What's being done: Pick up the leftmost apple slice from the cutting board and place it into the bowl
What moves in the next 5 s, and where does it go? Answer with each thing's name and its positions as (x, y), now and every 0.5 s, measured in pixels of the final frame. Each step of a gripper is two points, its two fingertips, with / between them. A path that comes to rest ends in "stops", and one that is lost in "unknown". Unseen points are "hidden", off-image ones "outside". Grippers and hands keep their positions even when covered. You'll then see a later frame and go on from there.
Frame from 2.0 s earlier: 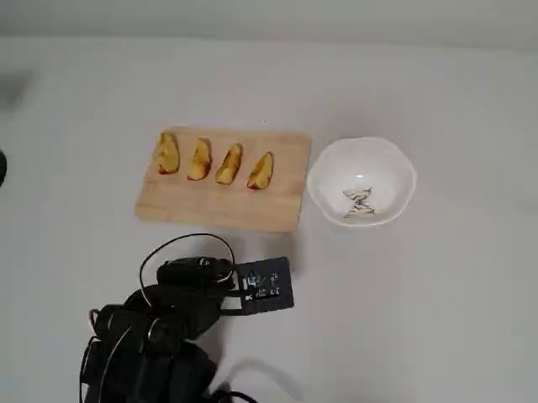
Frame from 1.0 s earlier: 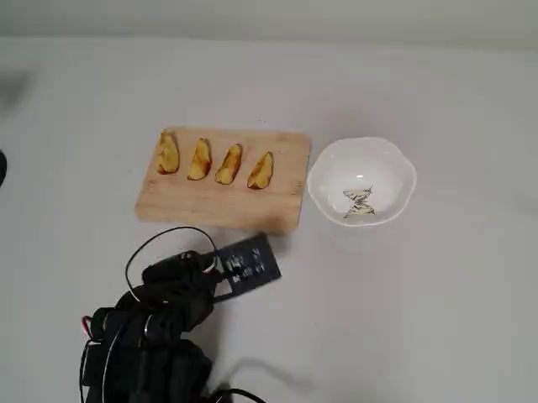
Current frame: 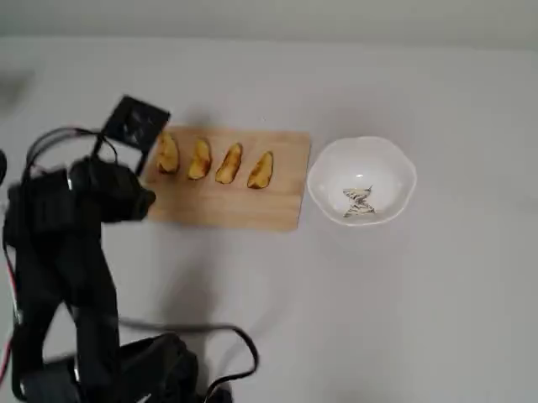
apple slice: (168, 153) (168, 153) (169, 153) (170, 153) (172, 139) (174, 113) (298, 153) (372, 181) stops
black robot gripper: (143, 196)/(151, 201) (145, 160)/(157, 165) (154, 160)/(170, 165) (163, 161)/(182, 165) (167, 143)/(184, 150) (167, 113)/(177, 125) (286, 138)/(292, 152) (352, 146)/(357, 161) (268, 142)/(272, 155) (148, 208)/(155, 222) (172, 229)/(182, 239)

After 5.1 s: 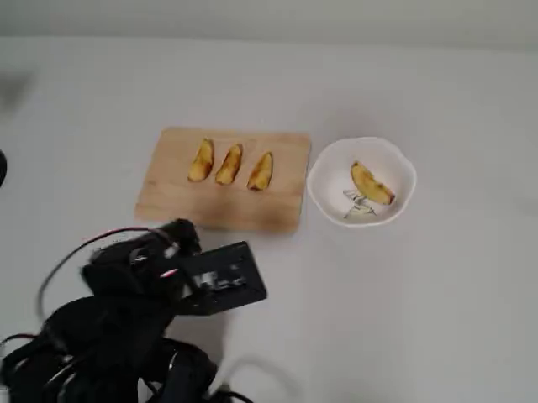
black robot gripper: (184, 231)/(194, 240) (197, 270)/(205, 271) stops

